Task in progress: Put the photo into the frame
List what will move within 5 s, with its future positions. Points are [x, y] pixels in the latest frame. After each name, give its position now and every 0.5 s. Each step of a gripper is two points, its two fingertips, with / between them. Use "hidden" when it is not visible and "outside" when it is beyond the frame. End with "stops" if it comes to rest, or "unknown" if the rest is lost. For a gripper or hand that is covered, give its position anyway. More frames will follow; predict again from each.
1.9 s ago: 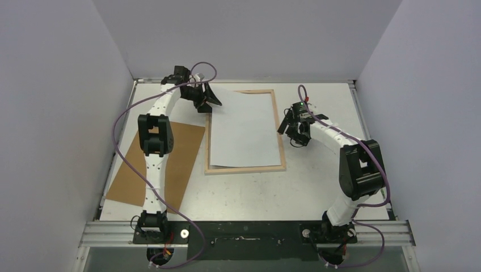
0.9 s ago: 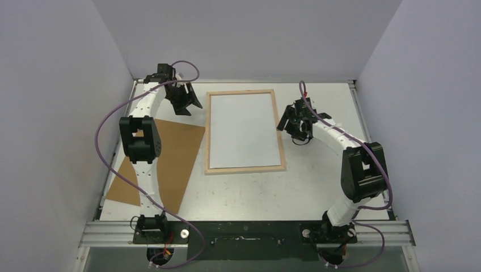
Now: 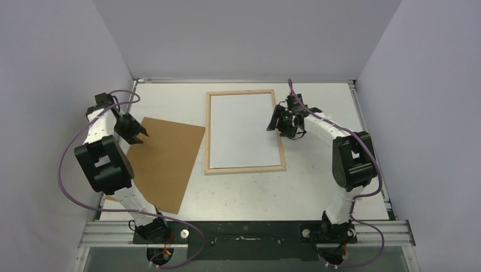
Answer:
robot's left gripper: [143, 142]/[148, 136] [150, 161]/[157, 152] [150, 168]/[159, 158] [148, 159]/[155, 151] [125, 148]/[139, 137] [127, 152]/[141, 144] [127, 149]/[142, 142] [128, 149]/[142, 142] [130, 147]/[143, 140] stops
robot's right gripper: [268, 130]/[280, 134] [219, 146]/[233, 147] [188, 166]/[203, 167] [184, 164]/[199, 164] [191, 156]/[205, 159] [187, 155]/[202, 159] [186, 155]/[201, 159] [184, 154]/[200, 159] [180, 152]/[195, 158] stops

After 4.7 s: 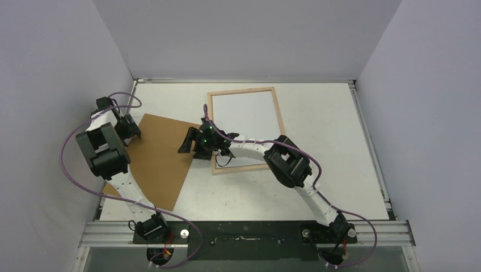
brown backing board: [156, 161] [158, 160] [169, 157] [186, 154] [202, 153] [207, 155] [209, 156] [210, 156] [210, 155] [205, 147] [194, 137]
robot's left gripper: [129, 145]/[141, 138] [131, 146]/[142, 138] [141, 143]/[153, 136] [158, 139]/[170, 133] [171, 143]/[182, 137] [175, 145]/[185, 139] [177, 146]/[187, 140] [177, 146]/[187, 140] [177, 147]/[187, 141] [174, 146]/[184, 140] [152, 124]/[167, 116]
robot's right gripper: [178, 152]/[192, 156] [179, 149]/[193, 154] [188, 144]/[203, 148] [206, 139]/[221, 145] [223, 134]/[237, 142] [234, 136]/[245, 143] [239, 138]/[251, 145] [235, 144]/[247, 152] [231, 148]/[239, 154] [227, 135]/[228, 136] [213, 123]/[214, 123]

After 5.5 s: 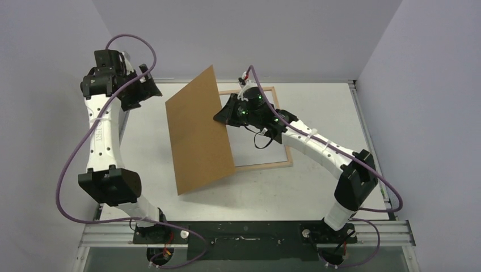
brown backing board: [198, 133] [231, 111] [271, 94] [305, 100] [313, 130] [307, 138] [307, 140] [305, 141] [301, 141] [297, 141] [296, 134]
robot's left gripper: [140, 105]/[161, 94] [165, 76]/[181, 65] [192, 65]/[202, 55] [219, 70]/[229, 59] [223, 80]/[233, 69] [249, 101]/[259, 90] [268, 102]/[276, 94] [275, 105]/[280, 98] [276, 109]/[277, 108] [268, 106]/[269, 105] [266, 105]/[267, 104]
robot's right gripper: [215, 116]/[217, 117] [241, 96]/[243, 96] [273, 85]/[275, 84] [303, 90]/[305, 89] [300, 120]/[302, 119] [295, 130]/[296, 129] [294, 132]/[297, 130] [293, 133]/[296, 131] [290, 138]/[292, 136] [271, 133]/[293, 125] [307, 108]/[324, 119]

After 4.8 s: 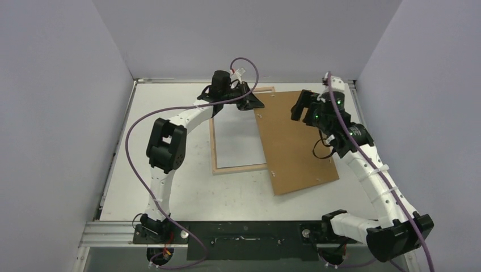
brown backing board: [295, 141] [297, 127] [287, 113] [264, 105] [252, 111] [245, 113] [244, 113] [251, 113] [256, 125] [253, 121] [249, 119]
robot's left gripper: [264, 106]/[264, 105] [268, 100]/[269, 99] [249, 73]/[249, 73] [219, 67]/[219, 67] [213, 69]/[213, 68] [210, 69]/[210, 68] [207, 67]/[207, 66] [185, 82]/[183, 71] [186, 118]/[189, 105] [195, 123]/[199, 113] [202, 121]/[206, 114]
robot's right gripper: [292, 109]/[314, 113] [315, 109]/[330, 121] [321, 100]/[336, 111] [300, 97]/[313, 104] [278, 105]/[280, 106] [275, 103]/[276, 105] [268, 102]/[268, 102] [273, 99]/[274, 100] [269, 110]/[270, 111] [266, 105]/[267, 106] [261, 102]/[261, 103]

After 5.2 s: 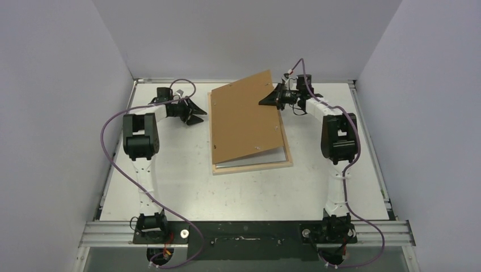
brown backing board: [247, 119] [249, 120] [248, 121] [245, 121] [246, 124] [246, 128] stops
robot's right gripper: [260, 103]/[260, 104] [262, 106]/[263, 107] [259, 107]/[260, 108] [258, 107]/[259, 108] [260, 114]/[262, 117] [260, 120]/[269, 125] [264, 122]/[275, 126] [274, 110]/[287, 113] [279, 116]/[289, 119] [282, 124]/[288, 125] [278, 127]/[286, 128]

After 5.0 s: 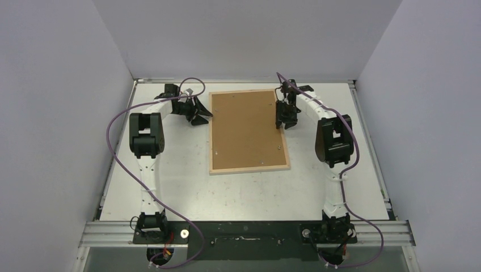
robot's left gripper: [208, 123]/[213, 116] [208, 123]/[213, 116] [207, 125]/[212, 118] [205, 131]/[211, 124] [209, 131]/[211, 127] [206, 128]/[211, 122] [201, 129]/[208, 123] [211, 144]/[219, 139] [219, 139]/[226, 135] [227, 135]/[232, 131] [224, 133]/[230, 130]
robot's right gripper: [278, 127]/[286, 128] [280, 127]/[288, 128] [284, 129]/[290, 129] [282, 129]/[290, 129] [275, 133]/[284, 132] [278, 130]/[291, 130] [273, 136]/[280, 136] [269, 143]/[275, 143] [272, 147]/[278, 147] [277, 146]/[283, 147] [278, 146]/[284, 146]

